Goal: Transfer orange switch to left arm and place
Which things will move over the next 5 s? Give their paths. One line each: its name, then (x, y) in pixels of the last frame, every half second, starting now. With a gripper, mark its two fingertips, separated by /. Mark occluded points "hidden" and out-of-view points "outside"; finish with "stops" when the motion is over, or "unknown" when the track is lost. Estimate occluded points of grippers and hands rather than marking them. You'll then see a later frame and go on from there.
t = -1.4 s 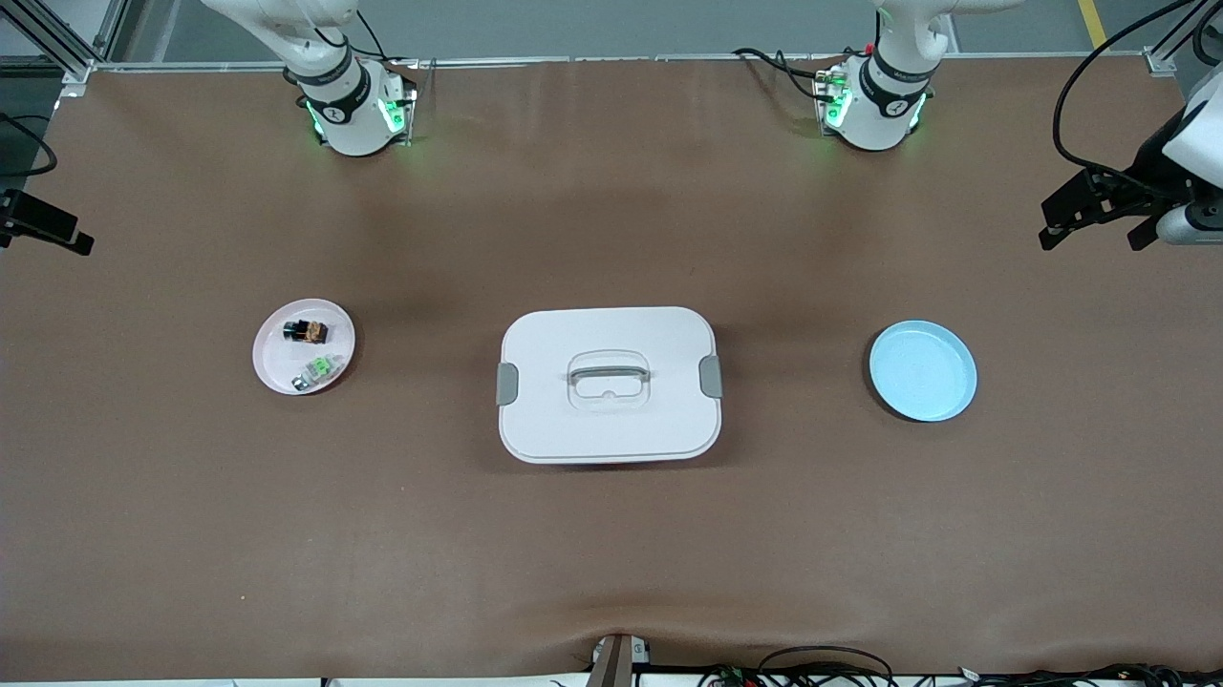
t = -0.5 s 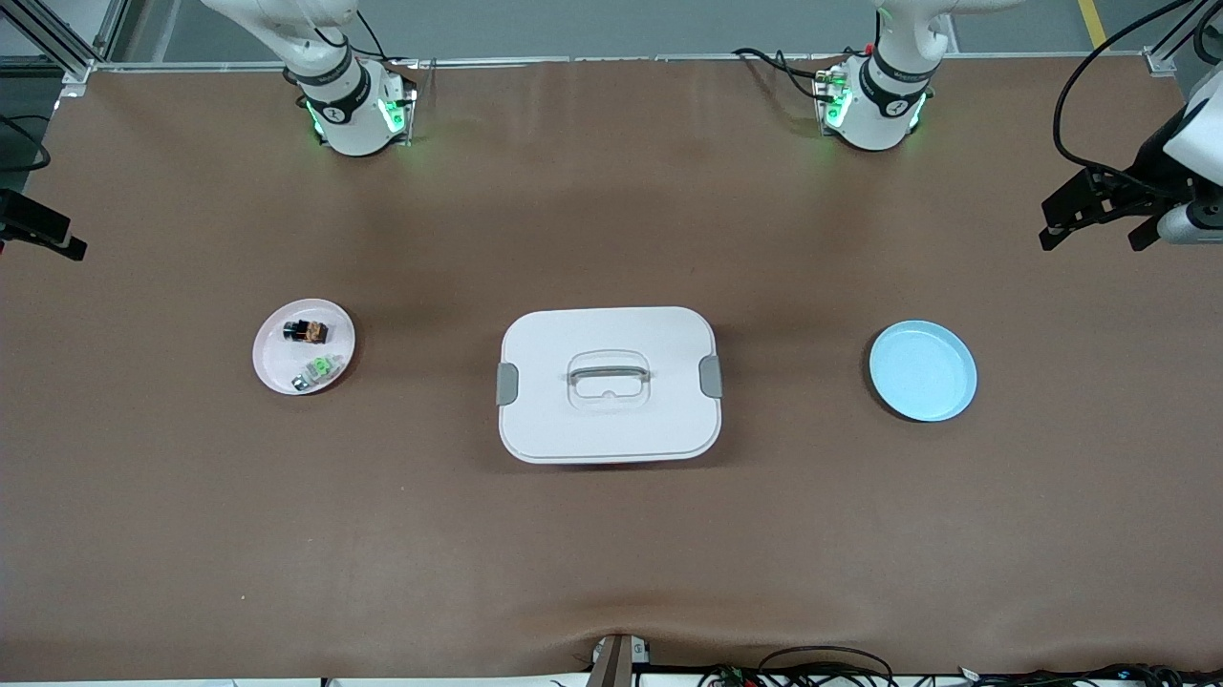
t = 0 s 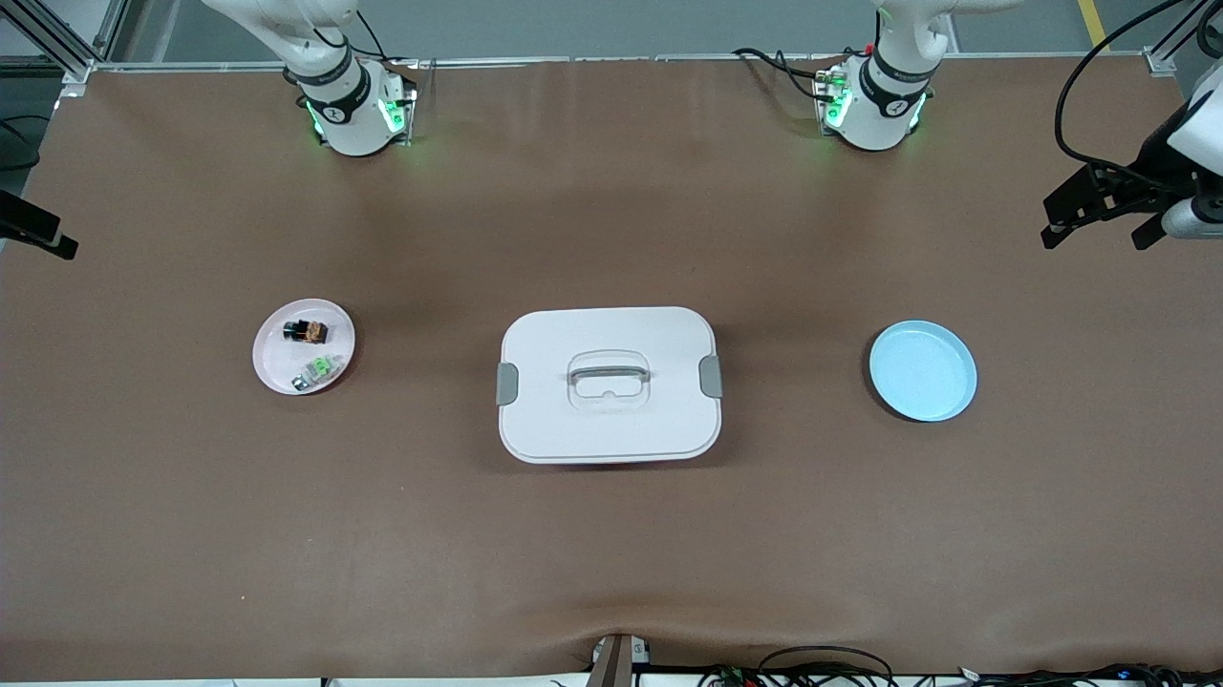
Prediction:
orange and black switch: (306, 332) (306, 332) (306, 332) (306, 332) (306, 332) (306, 332) (306, 332) (306, 332) (309, 331) (301, 326) (275, 315)
robot's right gripper: outside/(71, 252) (5, 250)/(79, 248) (23, 279)/(92, 277) (95, 303)/(155, 302) (196, 300)/(250, 297) (249, 301)/(300, 299) (271, 318)/(318, 316) (279, 329)/(325, 328) (281, 336)/(327, 335) (281, 337)/(316, 337) (259, 313)/(294, 319)

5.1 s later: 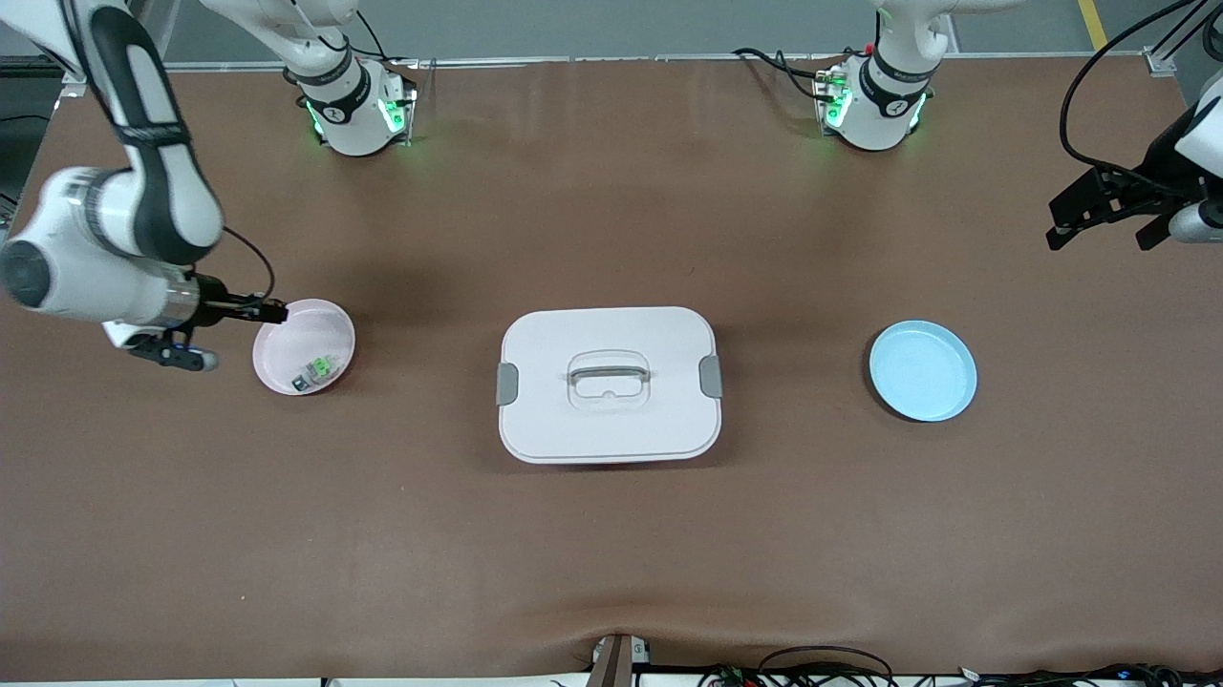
orange and black switch: (266, 311) (243, 302) (228, 292) (259, 276) (343, 269) (451, 259) (543, 246) (591, 247) (613, 239) (625, 227) (627, 224)
robot's left gripper: (1054, 244)/(1136, 244) (1052, 221)/(1125, 220) (1023, 200)/(1072, 206) (972, 220)/(997, 228) (873, 215)/(901, 231) (771, 189)/(808, 209) (684, 173)/(727, 191) (637, 162)/(681, 177) (622, 186)/(666, 199) (610, 198)/(655, 212) (600, 194)/(648, 209)
robot's right gripper: (247, 305)/(281, 314) (222, 297)/(251, 318) (219, 279)/(240, 311) (243, 261)/(256, 304) (333, 250)/(347, 300) (462, 236)/(472, 290) (536, 218)/(544, 272) (596, 227)/(601, 279) (609, 217)/(613, 269) (628, 195)/(634, 246) (625, 199)/(629, 251)

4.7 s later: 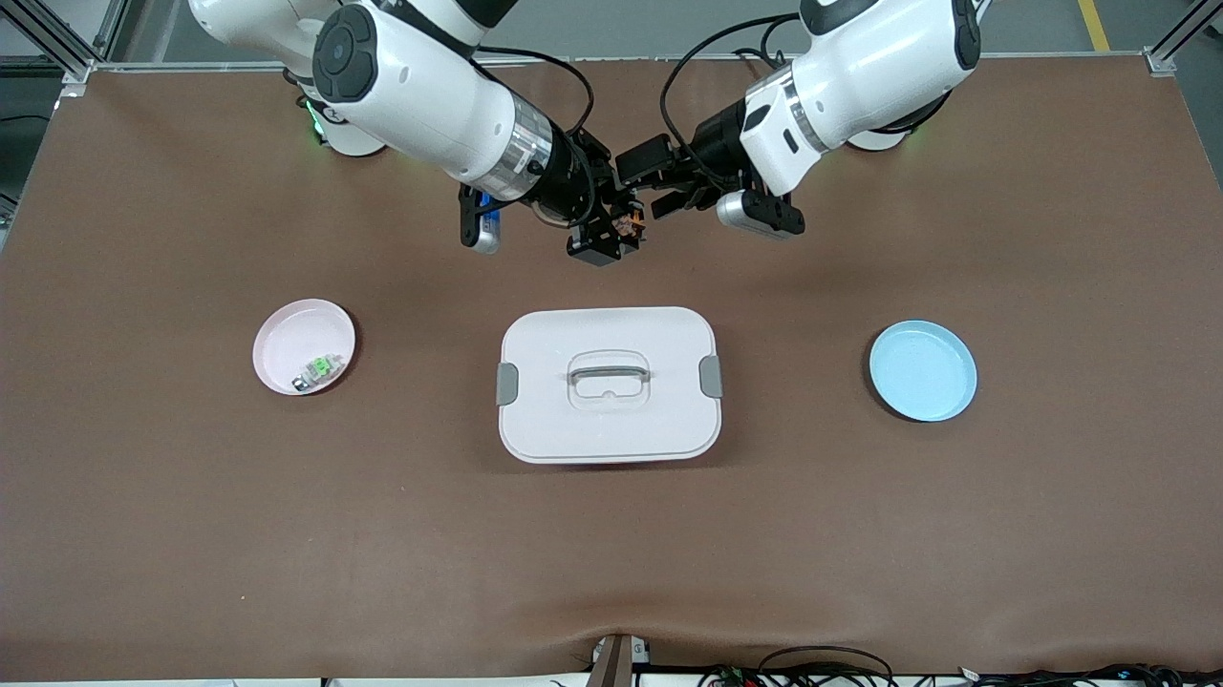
orange and black switch: (629, 223) (626, 225) (623, 226) (621, 228) (630, 231) (684, 228) (785, 222) (903, 224) (958, 240) (986, 261) (1015, 281)
robot's left gripper: (604, 196)/(651, 211) (598, 195)/(643, 209) (599, 200)/(620, 206) (599, 200)/(620, 207) (602, 202)/(623, 208) (659, 201)/(682, 201) (757, 198)/(781, 193) (877, 207)/(897, 197) (982, 228)/(995, 211) (1004, 263)/(1011, 245) (1007, 291)/(1006, 272)
robot's right gripper: (628, 196)/(633, 247) (625, 198)/(628, 250) (624, 199)/(626, 251) (624, 199)/(624, 253) (617, 193)/(617, 263) (544, 207)/(560, 272) (363, 246)/(395, 298) (158, 288)/(208, 314) (137, 303)/(197, 325) (88, 298)/(153, 315) (55, 309)/(125, 318)

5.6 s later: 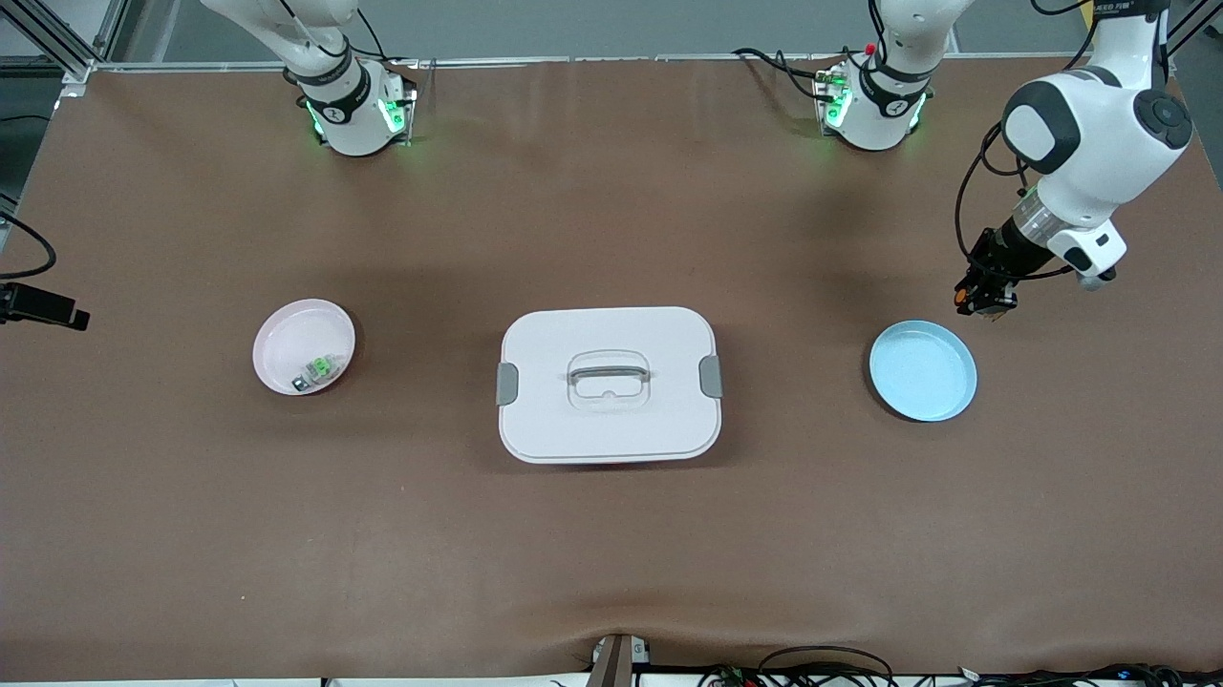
orange and black switch: (978, 300) (965, 319) (955, 322) (946, 335) (936, 347) stops
robot's left gripper: (965, 313)/(962, 293) (955, 334)/(950, 315) (944, 335)/(941, 317) (935, 345)/(932, 326) (925, 357)/(922, 338) (918, 362)/(916, 343) (923, 370)/(920, 334) (937, 382)/(934, 336) (944, 393)/(939, 345) (944, 393)/(944, 344) (937, 372)/(958, 329)
robot's right gripper: (7, 315)/(82, 321) outside/(62, 304) (15, 253)/(95, 255) (10, 228)/(94, 229) (2, 216)/(87, 217) outside/(84, 209) outside/(84, 188) (21, 203)/(104, 201) (46, 231)/(125, 231) (49, 229)/(129, 228) (63, 235)/(143, 234)

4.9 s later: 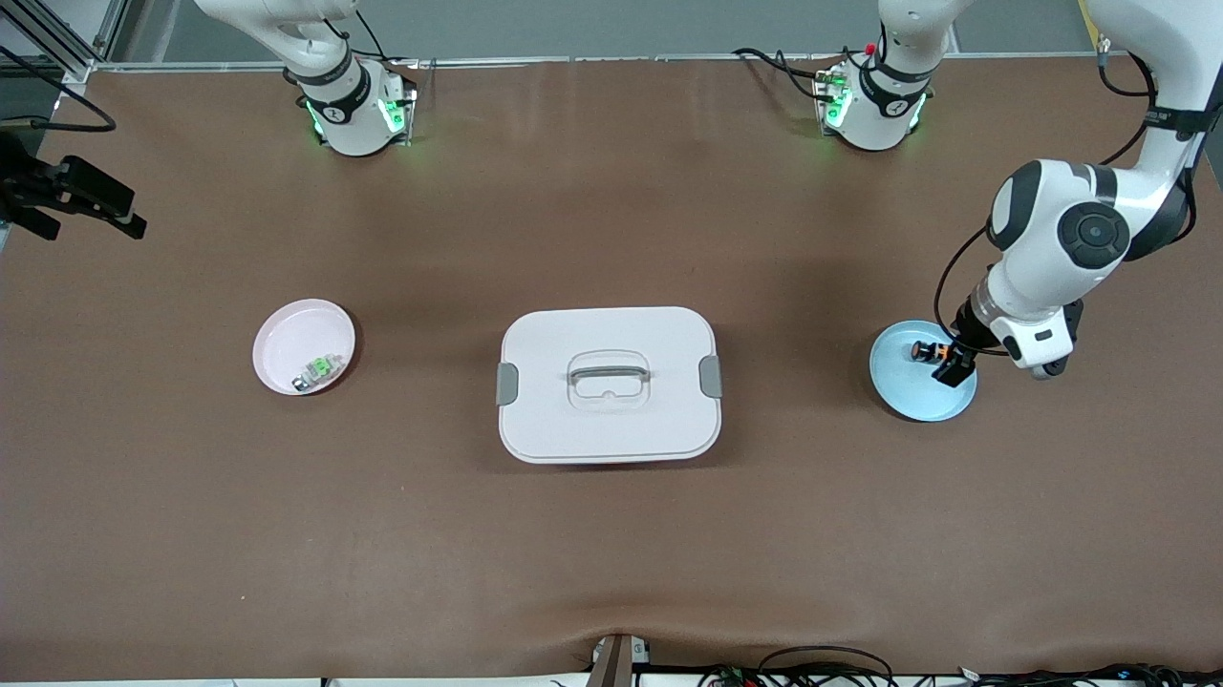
robot's left gripper: (939, 376)/(956, 330) (915, 353)/(958, 328) (913, 339)/(968, 337) (931, 343)/(991, 342) (973, 324)/(1039, 321) (1002, 304)/(1074, 300) (1000, 303)/(1071, 299) (994, 303)/(1065, 300) (994, 303)/(1064, 299) (999, 302)/(1070, 298) (1024, 262)/(1099, 258)
robot's right gripper: (60, 233)/(140, 232) (73, 239)/(152, 237) (83, 237)/(162, 234) (89, 237)/(168, 233) (98, 237)/(177, 232) (62, 267)/(143, 266) (60, 251)/(144, 252) (85, 265)/(170, 265) (74, 234)/(157, 234) (79, 230)/(163, 228) (79, 226)/(162, 225)

